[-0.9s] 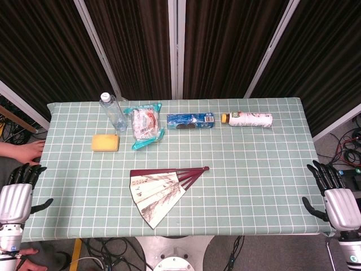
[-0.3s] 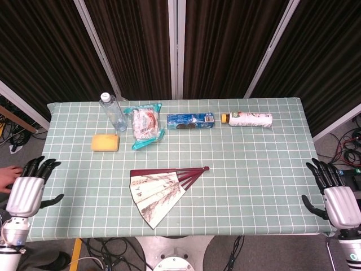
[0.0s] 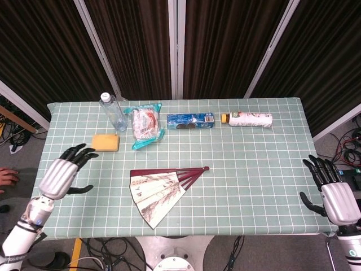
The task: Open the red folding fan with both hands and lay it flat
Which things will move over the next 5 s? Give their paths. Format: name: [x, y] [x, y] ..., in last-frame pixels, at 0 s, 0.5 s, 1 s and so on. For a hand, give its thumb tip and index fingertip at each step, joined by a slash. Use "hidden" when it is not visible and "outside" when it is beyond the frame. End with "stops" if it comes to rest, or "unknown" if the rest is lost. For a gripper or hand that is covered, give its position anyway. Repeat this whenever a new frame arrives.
red folding fan: [160, 190] [160, 190] [160, 190] [160, 190] [160, 190] [161, 193] [159, 192] [144, 177] [145, 169] [156, 171] [160, 171]
left robot hand: [92, 186]/[98, 155] [143, 178]/[154, 160] [156, 177]/[162, 161] [161, 178]/[165, 164] [163, 178]/[167, 165] [165, 180]/[168, 170] [164, 178]/[166, 170] [152, 165]/[148, 159] [149, 162]/[142, 157] [155, 165]/[148, 160] [159, 165]/[151, 161]
right robot hand: [301, 193]/[303, 160] [302, 191]/[304, 159] [304, 191]/[306, 158] [307, 191]/[310, 159] [309, 192]/[313, 159] [311, 192]/[316, 159] [309, 191]/[313, 158] [283, 195]/[279, 168] [237, 193]/[228, 173] [211, 182]/[202, 157] [189, 174]/[177, 155]

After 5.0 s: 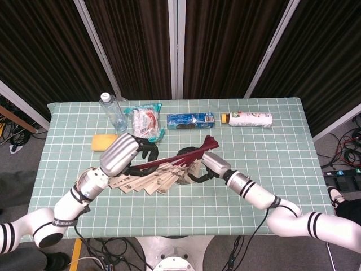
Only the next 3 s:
red folding fan: [160, 171] [166, 163] [175, 158] [180, 157] [181, 157] [181, 165] [181, 173]
left robot hand: [159, 165]/[151, 161] [151, 169]/[148, 165] [147, 172]/[152, 165] [149, 175]/[155, 170] [149, 174]/[155, 168] [154, 188]/[166, 172] [153, 202]/[173, 174]
right robot hand: [189, 174]/[177, 155] [206, 153]/[198, 145] [230, 143]/[225, 138] [242, 147]/[238, 143] [245, 149]/[241, 144] [247, 156]/[240, 142] [253, 163]/[248, 139]

